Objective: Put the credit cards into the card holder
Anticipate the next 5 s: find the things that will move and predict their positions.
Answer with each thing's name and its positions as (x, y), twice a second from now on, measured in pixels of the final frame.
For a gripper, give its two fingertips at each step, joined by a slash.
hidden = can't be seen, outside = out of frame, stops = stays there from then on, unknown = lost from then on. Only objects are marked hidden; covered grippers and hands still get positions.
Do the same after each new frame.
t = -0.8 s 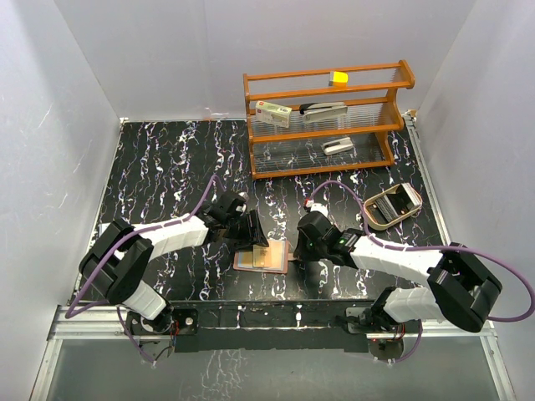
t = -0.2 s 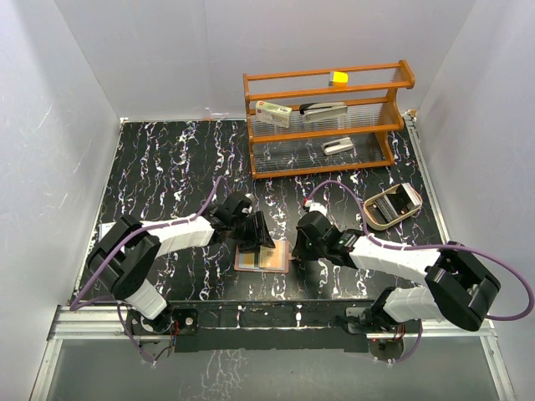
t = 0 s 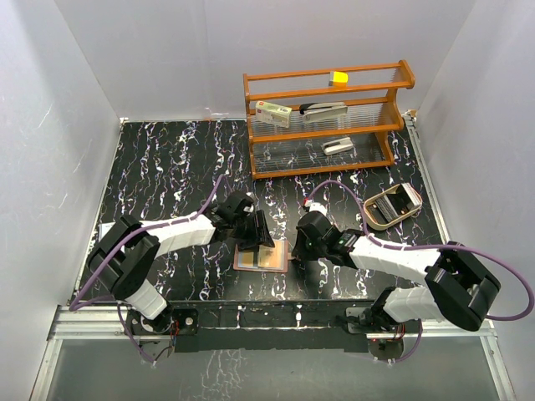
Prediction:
pink leather card holder: (262, 256) (262, 256) (262, 256) (264, 256) (263, 256) (261, 256) (258, 257) (257, 257) (266, 257) (270, 255) (273, 254)
robot's left gripper: (259, 249)/(273, 245) (255, 247)/(272, 243) (259, 251)/(274, 246) (267, 249)/(279, 244) (262, 250)/(279, 244) (235, 247)/(256, 239) (231, 254)/(253, 246) (226, 255)/(249, 247) (242, 251)/(259, 241) (261, 247)/(268, 240) (264, 246)/(269, 243)
robot's right gripper: (293, 253)/(295, 253) (294, 253)/(296, 254) (293, 254)/(295, 254) (293, 254)/(295, 254) (293, 253)/(295, 253) (291, 253)/(293, 253) (289, 254)/(292, 254) (289, 254)/(291, 254) (287, 254)/(290, 254) (283, 253)/(285, 253) (284, 251)/(286, 251)

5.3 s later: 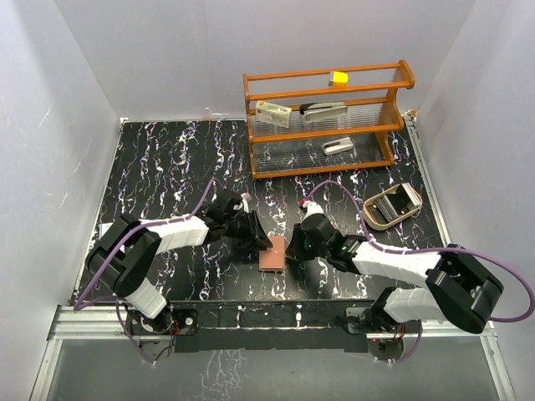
robot's right gripper: (286, 251)/(289, 251) (282, 251)/(288, 251) (278, 253)/(285, 253) (280, 245)/(286, 245) (279, 247)/(287, 248) (275, 252)/(281, 252) stops

